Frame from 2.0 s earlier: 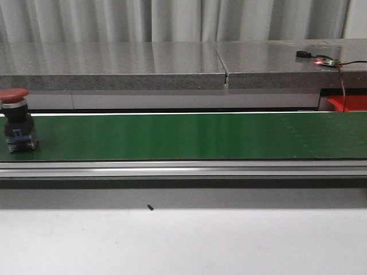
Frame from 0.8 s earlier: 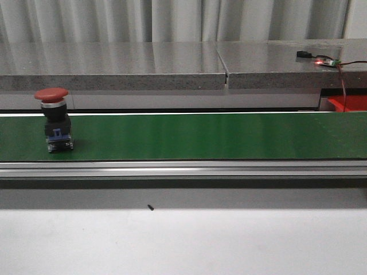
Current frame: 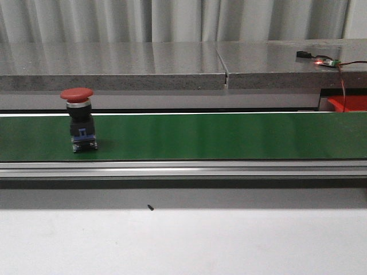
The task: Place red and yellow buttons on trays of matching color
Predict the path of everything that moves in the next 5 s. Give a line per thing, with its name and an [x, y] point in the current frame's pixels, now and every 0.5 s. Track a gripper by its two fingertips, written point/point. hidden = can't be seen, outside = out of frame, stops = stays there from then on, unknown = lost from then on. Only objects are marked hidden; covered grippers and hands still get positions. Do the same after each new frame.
red mushroom push button: [81, 120] [95, 119] [108, 119] [122, 119] [137, 119] [151, 119] [166, 118] [189, 102] [248, 46] [329, 10] hidden
yellow mushroom push button: hidden hidden hidden [0, 126] [4, 120] [12, 117] [26, 117] [41, 117] [56, 117] [71, 117] [87, 116]
robot's right gripper: outside outside outside [326, 0]/[331, 2] [214, 12]/[252, 28] [164, 65]/[200, 72] [143, 95]/[179, 97] [156, 108]/[173, 108] [209, 38]/[227, 38] outside outside

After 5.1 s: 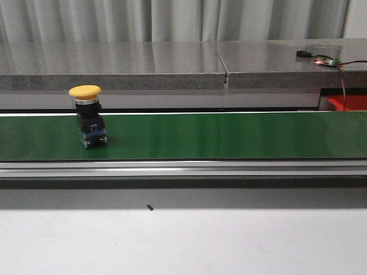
yellow mushroom push button: [90, 116] [104, 116] [117, 116] [131, 116] [146, 116] [161, 116] [175, 116] [189, 116] [204, 115] [218, 115] [227, 114]
robot's right gripper: outside outside outside outside outside outside outside [327, 39]/[366, 38] [277, 54]/[311, 50] [231, 98]/[260, 91] [216, 108]/[235, 104]

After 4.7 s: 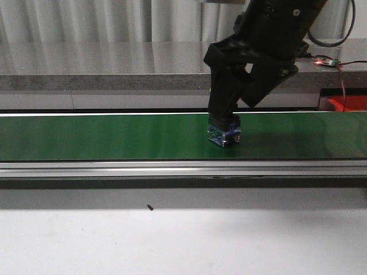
robot's right gripper: [221, 109]/[249, 101] [215, 106]/[234, 102] [248, 73]/[271, 72] outside outside outside outside outside outside outside outside

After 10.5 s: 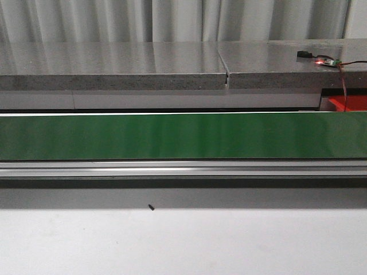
yellow push button with side tab: hidden hidden hidden hidden hidden hidden hidden hidden [0, 132] [1, 121] [11, 119]

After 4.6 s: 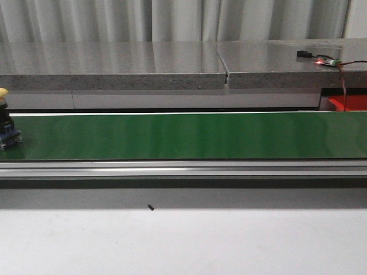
yellow push button with side tab: [2, 120] [14, 119] [26, 119] [40, 119] [55, 119] [71, 119] [86, 119] [100, 118] [115, 118] [130, 118] [141, 118]

